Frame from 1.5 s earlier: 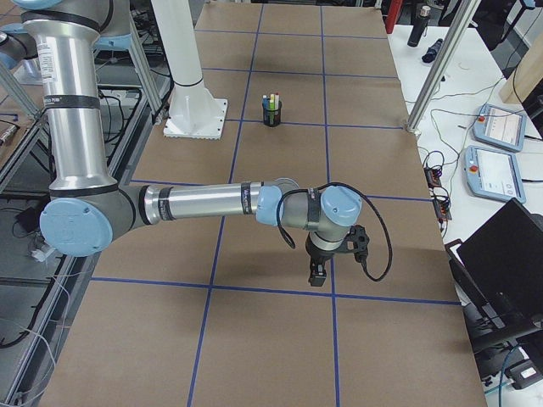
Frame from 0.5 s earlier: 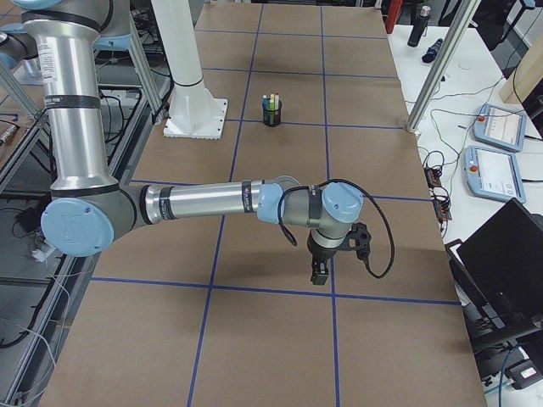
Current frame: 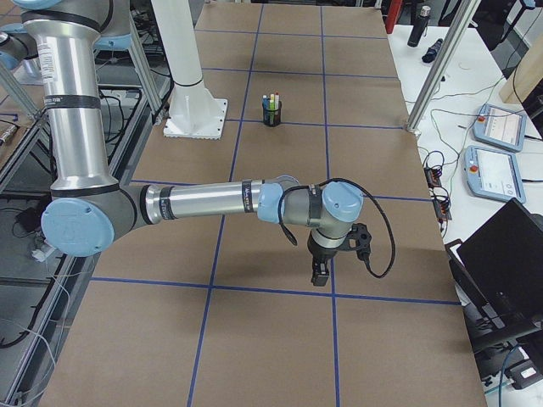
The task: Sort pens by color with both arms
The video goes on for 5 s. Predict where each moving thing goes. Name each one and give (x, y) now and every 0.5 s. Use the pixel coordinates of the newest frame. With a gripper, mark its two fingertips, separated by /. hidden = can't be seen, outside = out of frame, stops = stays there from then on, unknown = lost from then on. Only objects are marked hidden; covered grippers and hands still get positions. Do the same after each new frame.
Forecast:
robot's right gripper: (313, 251)/(315, 280) (313, 252)/(315, 281) (314, 249)/(315, 279) (313, 250)/(315, 280) (313, 249)/(315, 278) (315, 248)/(318, 278) (320, 235)/(325, 263) (318, 187)/(321, 211) (312, 143)/(313, 162) (293, 112)/(292, 130) (270, 96)/(270, 113)

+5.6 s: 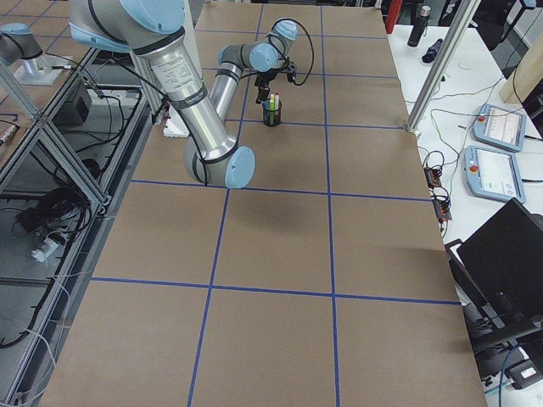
robot's right gripper: (256, 87)/(258, 103) (257, 82)/(258, 97) (261, 83)/(262, 96) (257, 87)/(259, 100) (258, 91)/(259, 102) (261, 94)/(261, 102) (263, 94)/(263, 103) (263, 95)/(262, 103) (263, 97)/(262, 103) stops

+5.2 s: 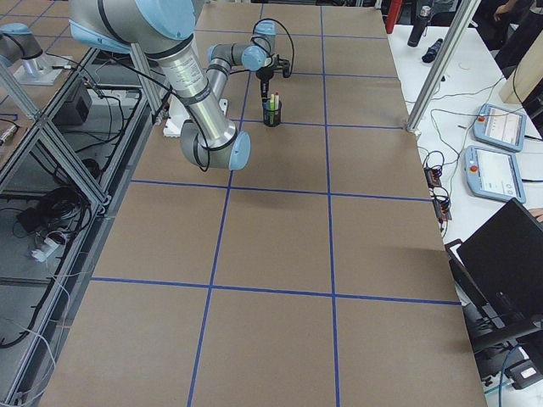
blue marker pen: (268, 109) (269, 104) (269, 99) (266, 92) (271, 81) (286, 79) (316, 94) (336, 111) (340, 126) (337, 133) (334, 133)
robot's right gripper: (264, 100)/(264, 102) (267, 94)/(267, 96) (266, 87)/(266, 90) (264, 81)/(263, 84) (265, 70)/(265, 73) (282, 60)/(282, 63) (313, 77)/(313, 80) (329, 105)/(329, 107) (334, 121)/(333, 123) (329, 127)/(329, 130) (328, 128)/(328, 130)

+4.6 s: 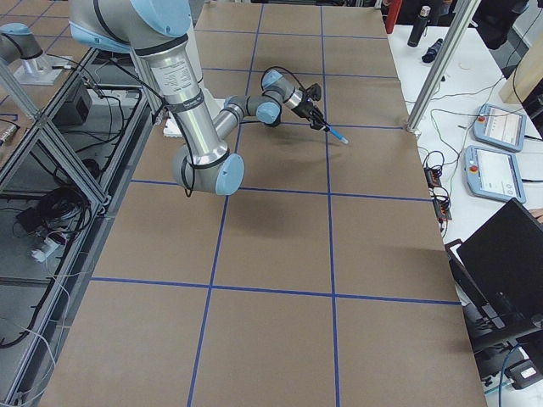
robot's left gripper: outside outside outside outside outside outside/(336, 1) (330, 23)/(332, 30) (310, 51)/(313, 60) (292, 74)/(294, 84) (282, 85)/(283, 95) (280, 91)/(280, 99)
robot's right gripper: (328, 129)/(329, 131) (327, 127)/(327, 130) (324, 128)/(325, 130) (325, 126)/(325, 129) (327, 112)/(330, 122) (337, 102)/(341, 116) (343, 103)/(345, 120) (339, 114)/(339, 132) (334, 115)/(334, 133) (329, 113)/(329, 131) (328, 113)/(329, 130)

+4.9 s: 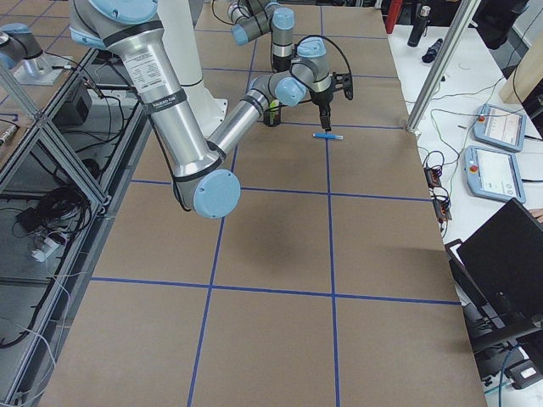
white marker with red cap: hidden hidden hidden hidden hidden hidden hidden (283, 74) (298, 81) (314, 89) (327, 97)
robot's left gripper: (280, 91)/(281, 98) (279, 93)/(280, 100) (277, 95)/(277, 100) (276, 96)/(276, 101) (276, 97)/(276, 99) (275, 93)/(275, 95) (273, 81)/(273, 83) (282, 69)/(282, 71) (298, 68)/(298, 69) (317, 78)/(318, 80) (321, 89)/(323, 90)

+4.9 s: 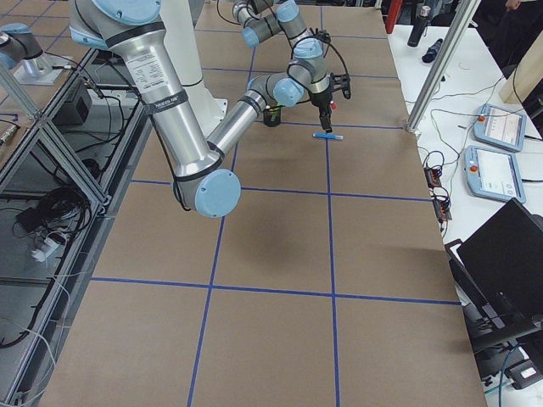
white marker with red cap: (327, 96) (329, 104) (331, 112) (334, 116) (338, 119) (337, 123) (333, 128) stops
robot's left gripper: (321, 86)/(323, 87) (322, 99)/(323, 100) (323, 106)/(325, 107) (326, 111)/(327, 112) (331, 112)/(332, 113) (332, 114)/(333, 115) (329, 111)/(333, 115) (328, 86)/(333, 93) (336, 63)/(339, 71) (339, 51)/(342, 60) (339, 49)/(342, 58)
robot's right gripper: (329, 115)/(330, 132) (328, 115)/(329, 132) (327, 116)/(328, 133) (327, 116)/(328, 133) (327, 117)/(328, 133) (327, 117)/(328, 133) (326, 117)/(328, 133) (326, 110)/(328, 126) (316, 93)/(319, 108) (293, 82)/(298, 98) (278, 86)/(283, 101)

